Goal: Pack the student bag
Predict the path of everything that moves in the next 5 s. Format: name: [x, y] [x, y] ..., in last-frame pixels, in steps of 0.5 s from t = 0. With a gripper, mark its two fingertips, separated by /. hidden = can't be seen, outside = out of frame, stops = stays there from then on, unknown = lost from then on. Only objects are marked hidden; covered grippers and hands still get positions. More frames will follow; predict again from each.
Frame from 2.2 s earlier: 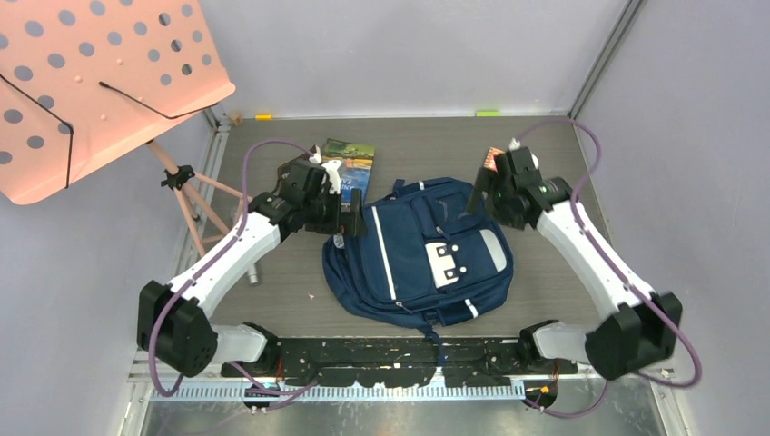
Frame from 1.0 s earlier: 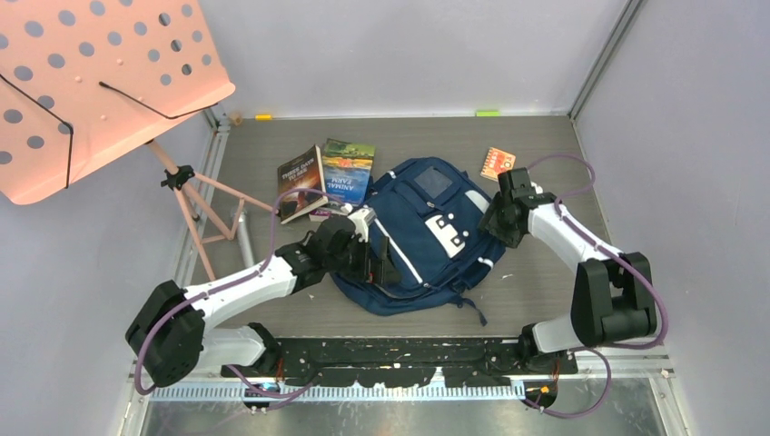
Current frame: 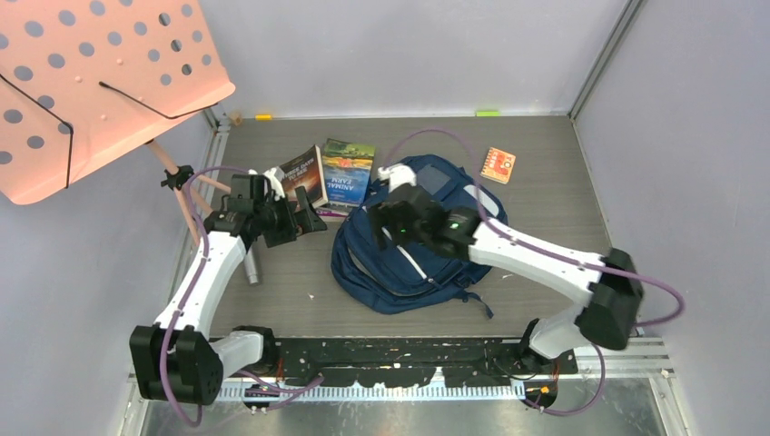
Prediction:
navy blue backpack: [419, 234] [419, 234] [431, 250] [443, 270] [454, 291] stops
robot's left gripper: [297, 237]/[326, 226] [300, 236]/[328, 227] [324, 250]/[349, 245] [346, 246]/[369, 245] [357, 278]/[378, 274] [378, 284]/[387, 282] [383, 285]/[385, 284] [382, 284]/[383, 284] [378, 287]/[379, 287] [367, 271]/[380, 271] [379, 262]/[387, 266]
robot's right gripper: [376, 234]/[406, 221] [367, 233]/[368, 232] [403, 273]/[403, 272] [421, 303]/[445, 285] [400, 239]/[429, 230] [393, 244]/[409, 234] [391, 258]/[402, 249] [390, 268]/[399, 259] [395, 265]/[395, 265] [396, 258]/[396, 258] [395, 254]/[395, 253]

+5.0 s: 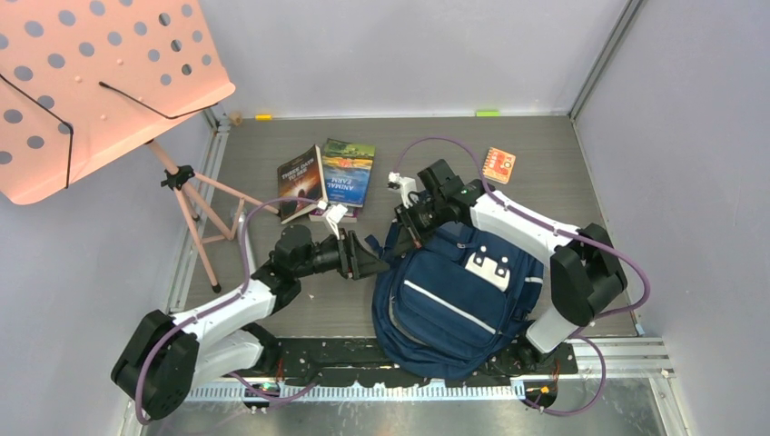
navy blue backpack: [455, 295] [453, 289] [452, 289] [451, 289] [450, 289] [448, 291] [446, 293] [444, 293] [445, 286] [435, 248] [433, 237]
robot's left gripper: [380, 261]/[388, 264] [386, 257]/[390, 259] [390, 262]/[393, 263] [393, 263]/[393, 263] [393, 263]/[393, 263] [379, 265]/[379, 266] [374, 277]/[375, 277] [372, 284]/[373, 284] [372, 290]/[372, 290] [380, 298]/[380, 298] [410, 295]/[410, 296]
robot's right gripper: [395, 254]/[395, 254] [394, 256]/[395, 256] [393, 259]/[393, 259] [394, 261]/[394, 261] [393, 261]/[400, 254] [405, 242]/[423, 236] [398, 231]/[419, 227] [408, 232]/[409, 231] [413, 218]/[414, 218] [401, 189]/[401, 189] [394, 185]/[394, 185]

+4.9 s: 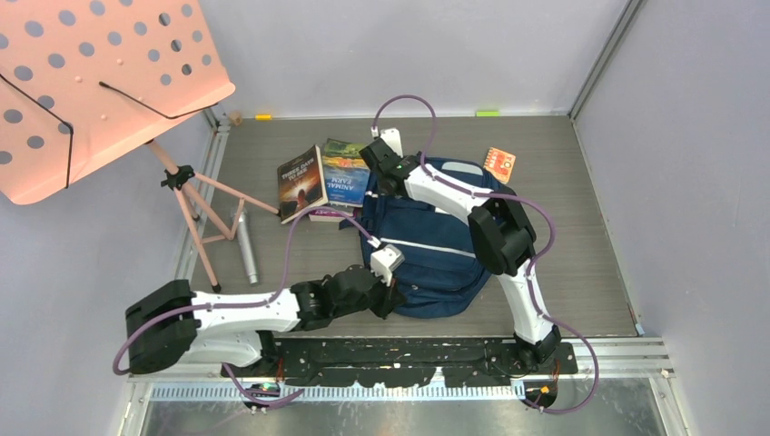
navy blue backpack: [433, 237] [433, 237] [434, 235] [434, 235] [434, 235] [434, 235] [434, 235] [439, 226] [446, 226] stops
robot's left gripper: [405, 296]/[406, 297] [395, 277]/[417, 292] [364, 267]/[386, 268] [360, 273]/[384, 269] [369, 277]/[388, 273] [368, 281]/[381, 278] [374, 278]/[375, 278] [357, 245]/[358, 245] [355, 221]/[365, 220] [338, 256]/[360, 251] [354, 277]/[375, 267]
robot's right gripper: [395, 184]/[395, 184] [390, 185]/[409, 182] [419, 231]/[441, 233] [403, 277]/[427, 281] [407, 289]/[426, 292] [409, 291]/[421, 293] [417, 293]/[418, 293] [427, 294]/[427, 294] [432, 294]/[432, 294] [420, 293]/[421, 293] [415, 294]/[415, 294]

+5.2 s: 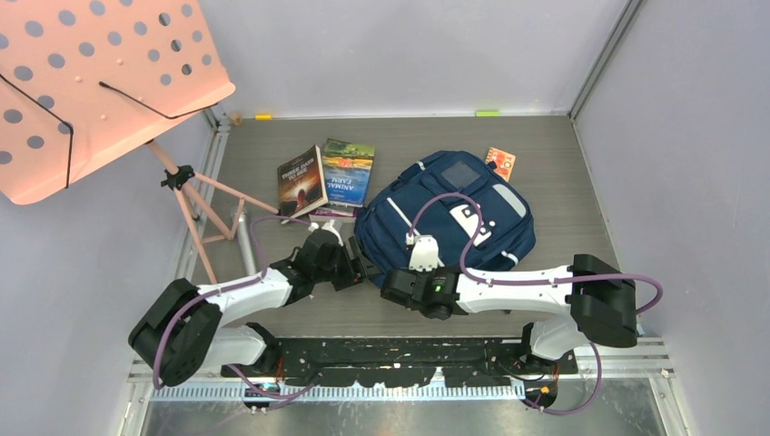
navy blue backpack: [445, 226] [438, 226] [424, 225] [424, 225] [424, 224] [424, 224] [424, 224] [424, 224] [427, 230] [424, 233] [420, 230]
robot's left gripper: [362, 278]/[379, 270] [360, 264]/[361, 263] [339, 256]/[340, 255] [341, 257]/[342, 256] [321, 256]/[342, 250] [344, 259]/[364, 256] [331, 242]/[355, 234] [331, 244]/[341, 240] [343, 250]/[344, 249] [344, 263]/[345, 262] [348, 265]/[349, 265]
robot's right gripper: [415, 294]/[415, 294] [417, 292]/[417, 292] [456, 272]/[457, 272] [465, 261]/[466, 261] [458, 268]/[485, 272] [439, 285]/[457, 287] [412, 278]/[426, 272] [418, 276]/[418, 276] [395, 282]/[396, 282] [381, 273]/[382, 273] [375, 266]/[378, 266]

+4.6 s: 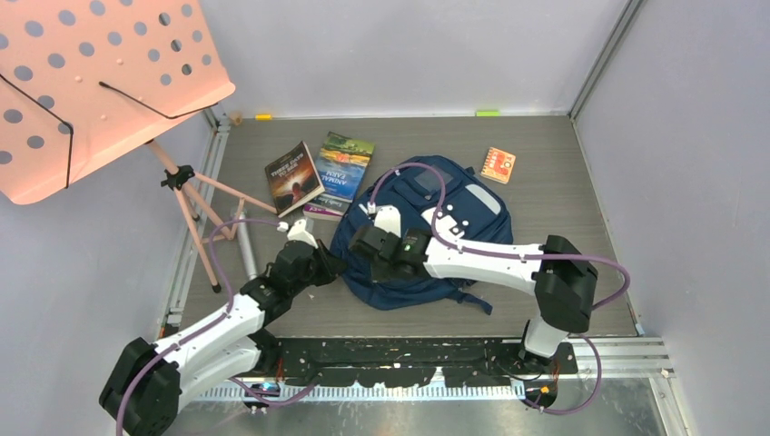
navy blue backpack: [422, 232] [419, 229] [421, 231] [421, 231] [421, 231] [422, 229] [422, 229] [422, 229] [424, 229] [435, 240] [443, 248]
robot's left gripper: [345, 265]/[346, 264] [347, 265]/[348, 265] [348, 268]/[366, 273] [375, 265]/[390, 285] [387, 264]/[396, 279] [393, 261]/[395, 264] [386, 260]/[387, 260] [374, 252]/[375, 253] [350, 225]/[351, 225] [368, 216]/[368, 216] [384, 211]/[385, 211]
robot's right gripper: [380, 270]/[380, 270] [371, 268]/[377, 267] [354, 237]/[375, 237] [416, 221]/[442, 223] [431, 228]/[457, 229] [425, 237]/[449, 235] [411, 258]/[429, 248] [393, 257]/[406, 245] [407, 249]/[408, 249] [426, 255]/[427, 255] [425, 260]/[425, 259]

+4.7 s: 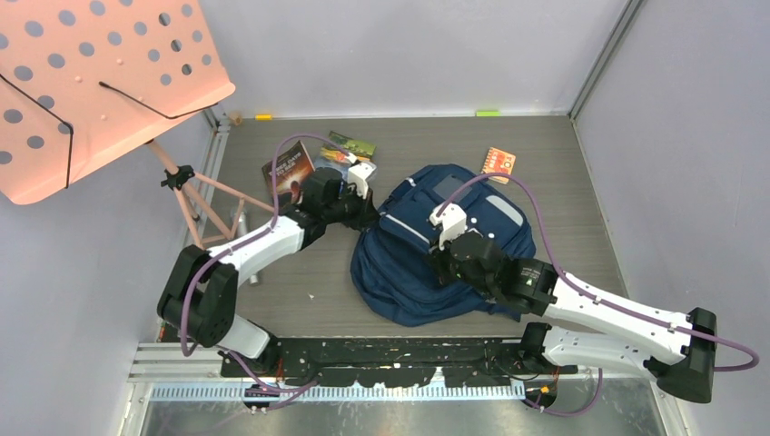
robot's left gripper: [376, 214]/[377, 214] [371, 196]/[384, 206] [365, 199]/[384, 223] [376, 214]/[387, 245] [394, 232]/[398, 249] [396, 236]/[397, 236] [388, 234]/[389, 235] stops
robot's right gripper: [426, 258]/[427, 257] [427, 259]/[427, 259] [425, 261]/[426, 261] [422, 263]/[423, 262] [422, 264]/[422, 263] [422, 242]/[453, 229] [497, 188]/[531, 205] [499, 158]/[527, 174] [489, 167]/[516, 179] [484, 162]/[510, 175] [483, 161]/[511, 171]

